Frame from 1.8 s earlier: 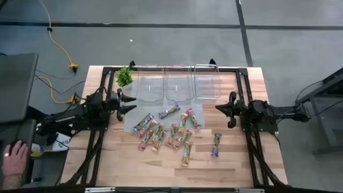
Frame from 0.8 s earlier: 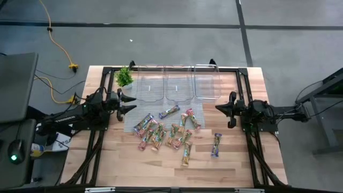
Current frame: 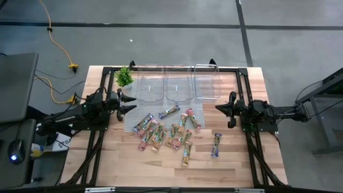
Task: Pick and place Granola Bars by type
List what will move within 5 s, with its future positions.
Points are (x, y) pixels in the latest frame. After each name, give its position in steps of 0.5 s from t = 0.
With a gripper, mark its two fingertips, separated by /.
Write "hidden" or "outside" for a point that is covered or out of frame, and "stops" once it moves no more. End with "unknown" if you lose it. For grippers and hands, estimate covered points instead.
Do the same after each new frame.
robot's left gripper: (136, 100)/(137, 106) (136, 99)/(136, 105) (132, 94)/(131, 100) (131, 94)/(130, 99) (131, 94)/(130, 98) (131, 93)/(130, 98) (131, 93)/(130, 98) (131, 93)/(130, 98) stops
robot's right gripper: (215, 107)/(215, 107) (215, 107)/(215, 107) (215, 107)/(215, 107) (219, 102)/(219, 102) (224, 93)/(224, 93) (204, 91)/(204, 91) (199, 105)/(199, 105) (197, 116)/(200, 114) (191, 118)/(197, 115) (189, 112)/(193, 107) (192, 121)/(198, 116)

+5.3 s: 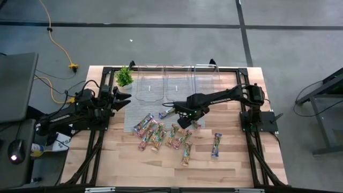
pink granola bar: (193, 119) (193, 119) (194, 119) (195, 119) (195, 119) (192, 120) (190, 121) (190, 121) (190, 120) (191, 120) (196, 109)

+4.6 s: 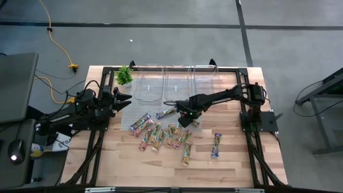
pink granola bar: (191, 120) (197, 106) (203, 92) (204, 87) (203, 89) stops
robot's right gripper: (189, 120)/(191, 118) (186, 119)/(188, 117) (193, 94)/(196, 93) (205, 84)/(208, 83) (195, 85)/(200, 82) (189, 123)/(188, 117) (187, 139)/(183, 132) (186, 140)/(183, 133) (187, 141)/(184, 134) stops

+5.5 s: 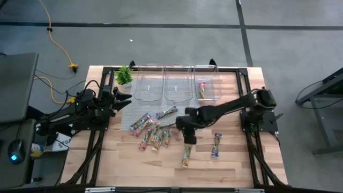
pink granola bar: (181, 128) hidden (210, 85) (207, 91) (207, 91) hidden (207, 91) stops
robot's left gripper: (132, 96)/(131, 101) (132, 96)/(131, 101) (132, 96)/(131, 101) (132, 96)/(131, 101) (132, 96)/(131, 101) (132, 96)/(131, 101) (132, 97)/(131, 102) (125, 101)/(126, 105) (131, 113)/(134, 118) (138, 115)/(142, 120) (138, 119)/(142, 124)
robot's right gripper: (184, 130)/(184, 125) (196, 87)/(200, 85) (209, 84)/(212, 83) (206, 86)/(212, 83) (175, 92)/(177, 88) (169, 105)/(172, 99) (171, 111)/(173, 104) (199, 77)/(204, 71) (227, 59)/(233, 54) (228, 64)/(234, 58) (227, 64)/(233, 58)

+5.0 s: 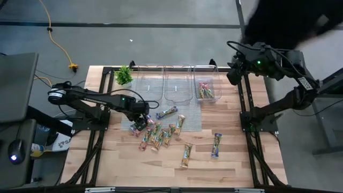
pink granola bar with blue back: (143, 128) (143, 128) (144, 128) (144, 128) (145, 128) (145, 128) (148, 127) (162, 110) (170, 119) stops
robot's left gripper: (138, 119)/(142, 124) (140, 123)/(146, 131) (139, 126)/(146, 134) (140, 127)/(146, 136) (139, 128)/(145, 135) (140, 130)/(143, 134) (145, 130)/(147, 133) (167, 106)/(169, 110) (179, 92)/(181, 96) (169, 114)/(171, 118) (172, 115)/(176, 122)

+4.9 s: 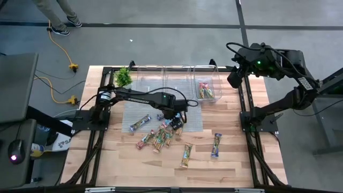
pink granola bar with blue back: (171, 120) (171, 120) (170, 120) (171, 120) (174, 117) (185, 107) (197, 93) (204, 84) (205, 88) (206, 91) (206, 92)
robot's left gripper: (171, 117)/(176, 123) (170, 114)/(175, 121) (171, 117)/(176, 124) (171, 118)/(175, 124) (171, 119)/(173, 121) (177, 119)/(179, 121) (199, 87)/(201, 88) (206, 82)/(207, 83) (205, 83)/(207, 84) (207, 83)/(211, 85) (187, 76)/(192, 81)

